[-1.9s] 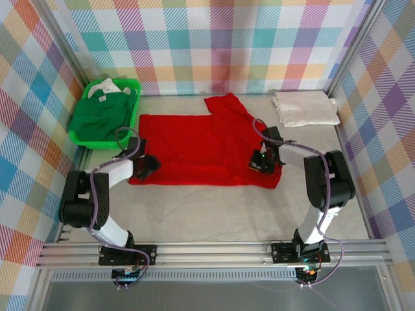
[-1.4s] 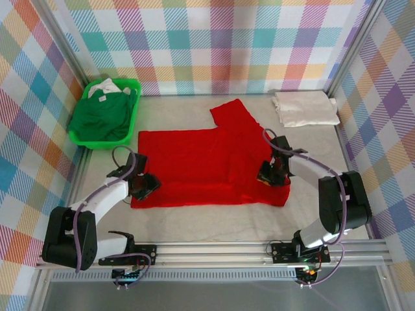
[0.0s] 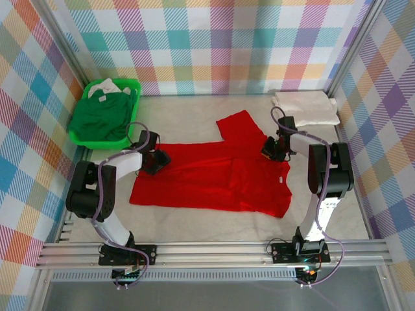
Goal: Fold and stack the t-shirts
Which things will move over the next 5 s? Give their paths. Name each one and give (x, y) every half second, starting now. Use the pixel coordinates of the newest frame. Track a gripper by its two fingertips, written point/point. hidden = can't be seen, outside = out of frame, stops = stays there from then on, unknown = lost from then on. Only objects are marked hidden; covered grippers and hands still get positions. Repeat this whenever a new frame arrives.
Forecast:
red t-shirt: (219, 172) (219, 172) (219, 172) (219, 172) (218, 172) (218, 171) (217, 170) (216, 164) (215, 161) stops
robot's left gripper: (159, 168)/(167, 162) (147, 134)/(158, 128) (139, 147)/(152, 142) (148, 141)/(148, 141) (148, 137)/(148, 137) (149, 134)/(149, 134) (150, 132)/(150, 132) (147, 125)/(147, 125) (144, 122)/(144, 121) (141, 131)/(141, 131) (140, 123)/(140, 123)
robot's right gripper: (264, 153)/(266, 155) (260, 121)/(264, 124) (250, 117)/(254, 119) (244, 104)/(251, 107) (243, 110)/(251, 114) (241, 108)/(247, 111) (240, 111)/(240, 111) (245, 91)/(245, 91) (244, 82)/(244, 82) (251, 95)/(251, 95) (255, 100)/(255, 100)

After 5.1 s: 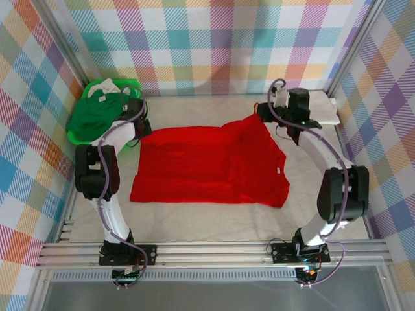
red t-shirt: (213, 164) (213, 169) (213, 173) stops
robot's left gripper: (139, 132)/(140, 132) (138, 139)/(138, 139) (136, 147)/(136, 147) (131, 167)/(141, 164) (161, 150)/(171, 150) (163, 158)/(173, 157) (163, 159)/(173, 159) stops
robot's right gripper: (257, 107)/(257, 107) (262, 119)/(262, 119) (266, 133)/(266, 133) (267, 161)/(274, 160) (244, 147)/(253, 148) (246, 157)/(251, 157) (249, 160)/(249, 160) (244, 163)/(252, 163) (247, 158)/(251, 158) (248, 159)/(248, 159) (250, 162)/(250, 162)

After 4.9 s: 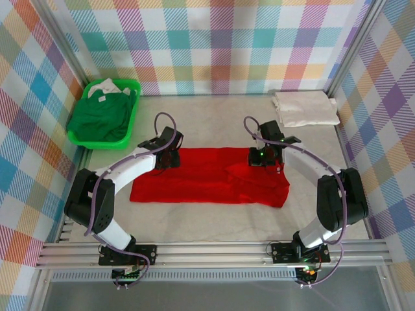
red t-shirt: (211, 176) (211, 176) (211, 176) (211, 176) (211, 176) (211, 176) (211, 176) (211, 176) (215, 174) (219, 172) (222, 171)
robot's left gripper: (164, 161)/(174, 161) (163, 161)/(173, 160) (164, 164)/(174, 163) (171, 163)/(182, 163) (171, 163)/(182, 163) (170, 162)/(181, 163) (174, 155)/(185, 155) (170, 154)/(181, 153) (163, 154)/(174, 152) (152, 158)/(163, 155) (153, 161)/(161, 159)
robot's right gripper: (250, 161)/(250, 161) (244, 170)/(244, 170) (243, 199)/(248, 198) (267, 173)/(276, 178) (266, 184)/(268, 185) (268, 178)/(269, 179) (264, 157)/(271, 162) (265, 148)/(270, 151) (275, 146)/(275, 146) (277, 137)/(281, 140) (260, 129)/(268, 132)

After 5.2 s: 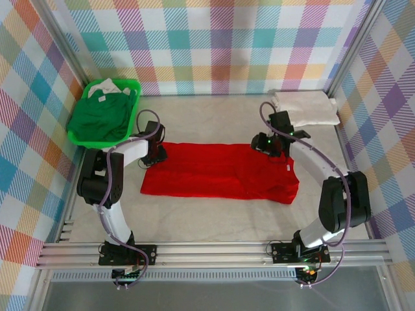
red t-shirt: (222, 171) (221, 171) (202, 167) (191, 165) (191, 165) (192, 163) (196, 162) (201, 161) (202, 160) (213, 155) (217, 162)
robot's left gripper: (155, 160)/(159, 159) (152, 166)/(156, 165) (146, 183)/(151, 180) (156, 156)/(161, 154) (160, 154)/(165, 153) (161, 161)/(166, 159) (173, 163)/(179, 160) (175, 147)/(181, 146) (175, 162)/(180, 160) (186, 165)/(191, 162) (187, 161)/(192, 158)
robot's right gripper: (255, 145)/(262, 148) (253, 161)/(260, 164) (224, 140)/(231, 141) (231, 138)/(237, 140) (236, 157)/(241, 159) (233, 140)/(237, 143) (232, 124)/(237, 127) (226, 138)/(233, 140) (221, 143)/(226, 144) (233, 138)/(238, 140) (232, 142)/(239, 145)

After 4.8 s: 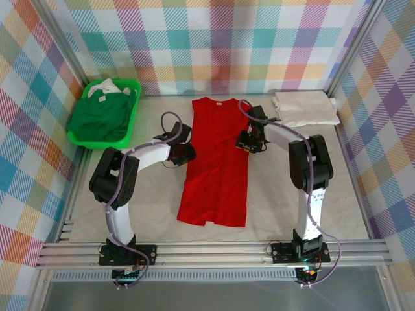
robot's left gripper: (187, 159)/(193, 156) (179, 160)/(186, 157) (175, 163)/(182, 160) (174, 167)/(181, 164) (172, 168)/(180, 165) (171, 168)/(179, 166) (168, 171)/(176, 169) (158, 188)/(167, 185) (155, 195)/(165, 191) stops
robot's right gripper: (238, 146)/(244, 149) (215, 159)/(221, 162) (210, 168)/(215, 171) (210, 165)/(211, 166) (211, 164)/(211, 164) (213, 159)/(213, 159) (213, 168)/(219, 171) (203, 212)/(210, 214) (201, 216)/(205, 217) (198, 216)/(203, 218) (199, 218)/(200, 218)

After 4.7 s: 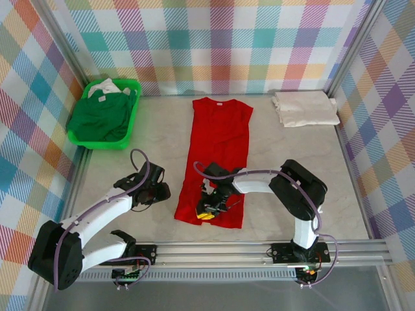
robot's left gripper: (155, 196)/(165, 193) (155, 197)/(165, 193) (155, 197)/(165, 194) (154, 197)/(165, 194) (154, 198)/(165, 194) (154, 198)/(165, 194) (154, 193)/(166, 190) (181, 153)/(192, 153) (181, 162)/(191, 161) stops
robot's right gripper: (198, 217)/(202, 218) (198, 217)/(202, 218) (198, 222)/(203, 223) (199, 223)/(201, 224) (200, 218)/(200, 218) (212, 218)/(212, 218) (211, 218)/(218, 219) (226, 157)/(230, 159) (212, 144)/(217, 146) (210, 149)/(214, 150) (211, 149)/(211, 149)

